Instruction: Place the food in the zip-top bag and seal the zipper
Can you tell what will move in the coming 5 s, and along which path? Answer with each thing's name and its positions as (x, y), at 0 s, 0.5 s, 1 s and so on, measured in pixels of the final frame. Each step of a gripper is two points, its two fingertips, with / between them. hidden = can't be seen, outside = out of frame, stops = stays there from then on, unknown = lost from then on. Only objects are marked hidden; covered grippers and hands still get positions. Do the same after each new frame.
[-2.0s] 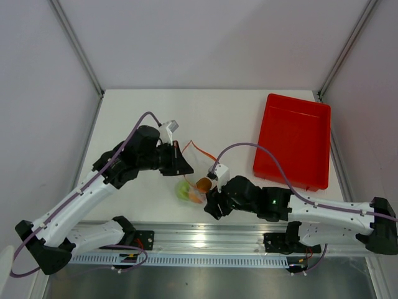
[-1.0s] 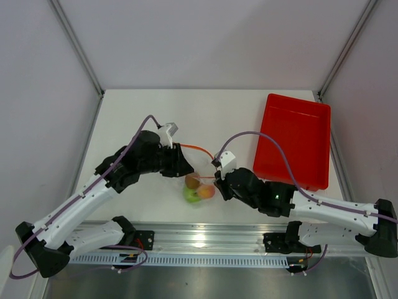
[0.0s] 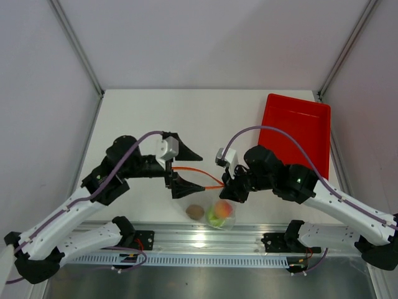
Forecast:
clear zip-top bag with orange zipper: (203, 198) (201, 201) (205, 200) (202, 192) (200, 191) (198, 193) (195, 196) (193, 197) (192, 199) stops
brown kiwi: (195, 212) (195, 214) (198, 213) (194, 204) (193, 208) (193, 211) (193, 212) (191, 213) stops
green apple: (216, 216) (216, 220) (219, 216) (216, 202) (214, 202) (214, 203) (213, 204) (212, 206) stops
orange-red peach: (223, 209) (223, 213) (225, 208) (224, 196) (222, 194) (221, 194) (220, 196) (218, 198) stops
robot's left gripper: (203, 160)/(205, 187) (219, 170)/(216, 192) (213, 182)/(214, 191) (211, 178)/(211, 178) (208, 175)/(208, 175) (209, 177)/(209, 177) (204, 171)/(211, 179) (218, 164)/(221, 169) (223, 170)/(226, 176) (225, 174)/(227, 176) (226, 175)/(226, 175)
robot's right gripper: (220, 195)/(220, 195) (219, 200)/(220, 199) (221, 195)/(221, 195) (220, 189)/(231, 176) (229, 181)/(237, 173) (228, 173)/(228, 173) (225, 176)/(225, 176) (221, 183)/(221, 183) stops

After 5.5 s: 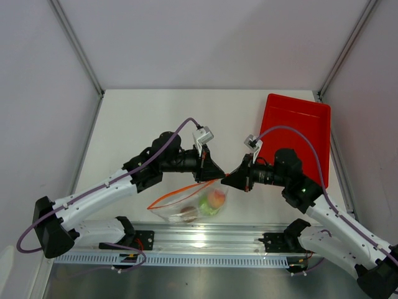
clear zip-top bag with orange zipper: (192, 201) (195, 201) (192, 202) (190, 202) (192, 203) (196, 200) (202, 197) (208, 195) (208, 191) stops
brown kiwi: (189, 214) (194, 212) (189, 215) (188, 216) (190, 216) (193, 214) (197, 211) (202, 208) (201, 205) stops
green apple: (210, 205) (213, 202) (208, 206) (208, 208) (209, 207) (213, 205) (217, 203) (222, 200) (222, 199) stops
orange-red peach: (216, 198) (220, 194) (215, 197) (216, 200) (217, 199) (221, 196) (226, 194) (231, 191) (231, 191) (231, 191) (229, 193)
robot's left gripper: (225, 175)/(225, 175) (220, 175)/(220, 176) (217, 179)/(217, 179) (216, 180)/(217, 180) (215, 180)/(215, 181) (209, 181)/(210, 181) (203, 182)/(203, 182) (198, 181)/(198, 181) (183, 178)/(183, 178) (173, 177)/(174, 177) (171, 179)/(171, 179)
robot's right gripper: (221, 180)/(221, 180) (225, 175)/(225, 175) (224, 181)/(227, 176) (220, 187)/(220, 185) (218, 183)/(218, 183) (223, 176)/(223, 176) (227, 173)/(227, 173) (234, 170)/(234, 170) (237, 169)/(237, 169) (239, 170)/(239, 170) (234, 174)/(234, 174)

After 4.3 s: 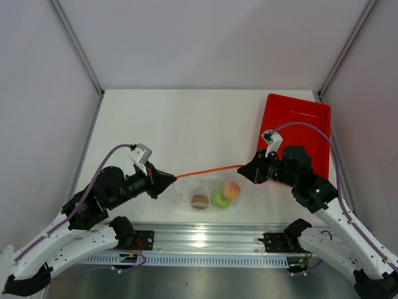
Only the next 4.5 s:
clear zip-top bag with orange zipper: (208, 188) (206, 190) (205, 189) (197, 181) (198, 161) stops
brown kiwi: (200, 202) (199, 203) (197, 202) (193, 202) (192, 187) (190, 177) stops
green apple: (221, 197) (220, 199) (217, 199) (212, 198) (210, 181) (208, 174) stops
orange-red peach: (231, 191) (230, 193) (227, 194) (223, 188) (219, 167) (218, 163) stops
robot's left gripper: (175, 176)/(175, 176) (171, 179)/(172, 179) (166, 176)/(173, 180) (151, 171)/(167, 178) (147, 170)/(163, 178) (149, 171)/(164, 180) (153, 172)/(168, 181) (160, 173)/(176, 181) (164, 155)/(181, 158) (155, 163)/(167, 165)
robot's right gripper: (239, 169)/(239, 169) (236, 173)/(236, 173) (232, 175)/(232, 175) (225, 161)/(225, 161) (219, 136)/(219, 136) (217, 139)/(217, 139) (217, 138)/(227, 138) (221, 135)/(240, 133) (233, 156)/(254, 155) (249, 176)/(268, 178)

